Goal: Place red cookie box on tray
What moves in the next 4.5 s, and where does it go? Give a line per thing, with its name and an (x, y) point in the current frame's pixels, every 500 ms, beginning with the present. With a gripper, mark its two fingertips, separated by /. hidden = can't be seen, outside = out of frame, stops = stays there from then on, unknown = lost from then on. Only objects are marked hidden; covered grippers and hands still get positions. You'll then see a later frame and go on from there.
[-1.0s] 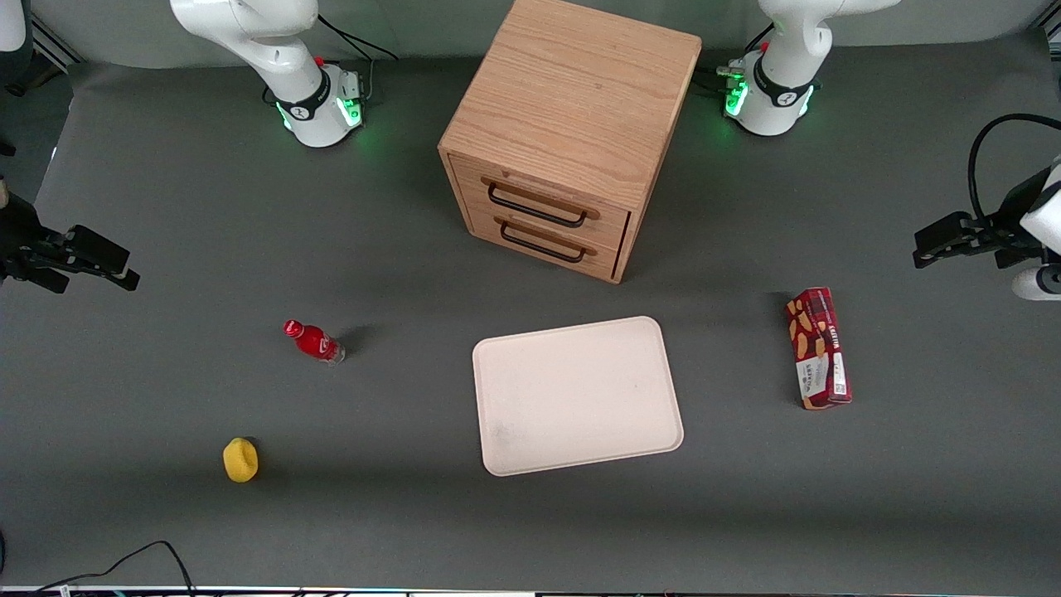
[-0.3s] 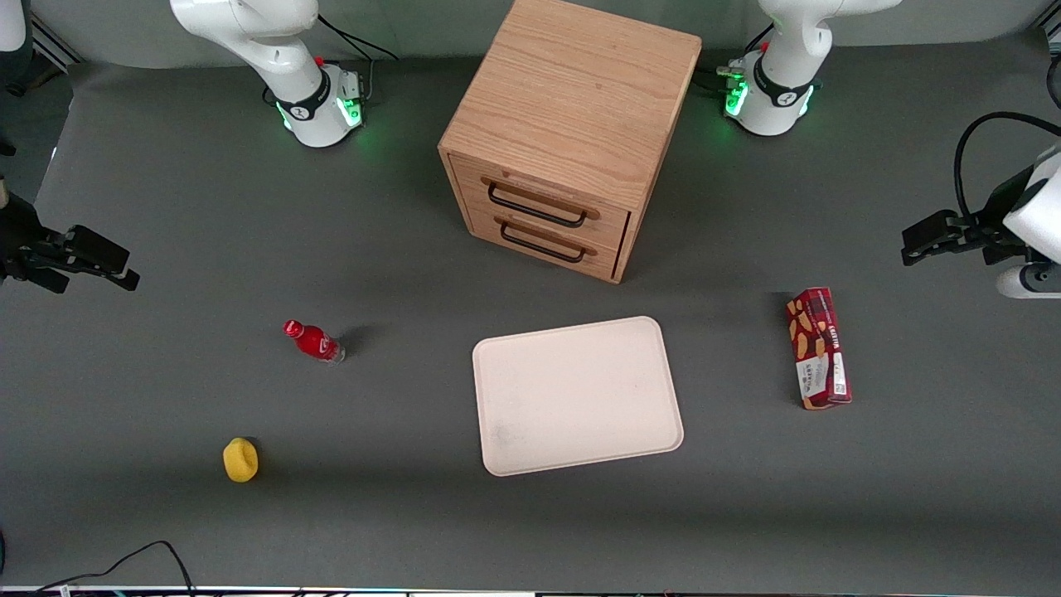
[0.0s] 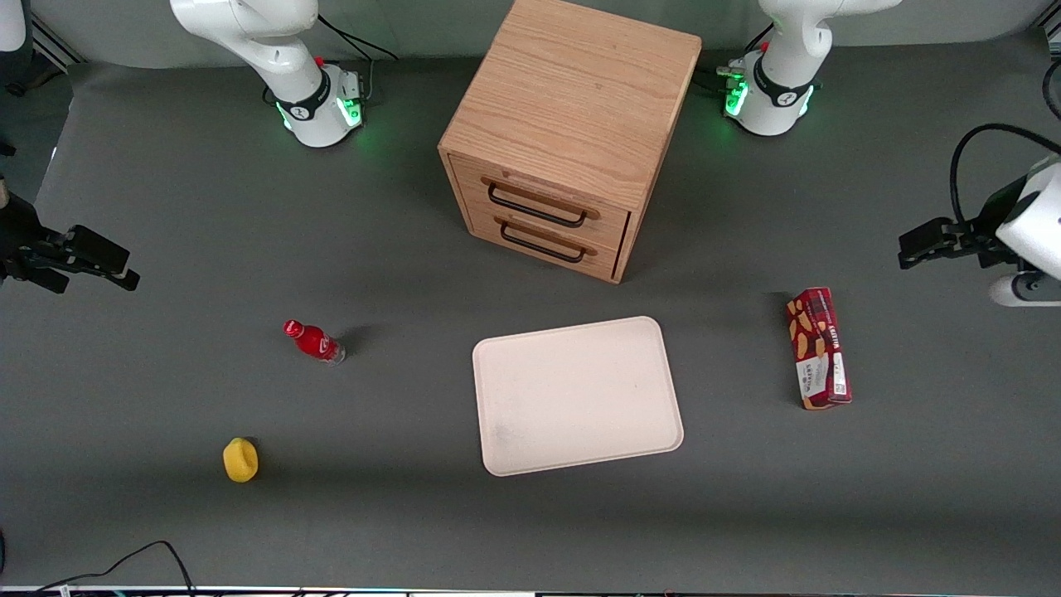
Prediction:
red cookie box: (817, 348) (817, 348) (817, 348) (807, 351) (708, 362) (647, 385) stops
gripper: (903, 264)/(976, 262) (850, 323)/(906, 321) (814, 368)/(848, 368) (813, 372)/(822, 371) (715, 386)/(722, 385) (652, 404)/(659, 403) (646, 409)/(675, 405) (732, 374)/(790, 362) (888, 313)/(957, 304) (906, 263)/(976, 253)

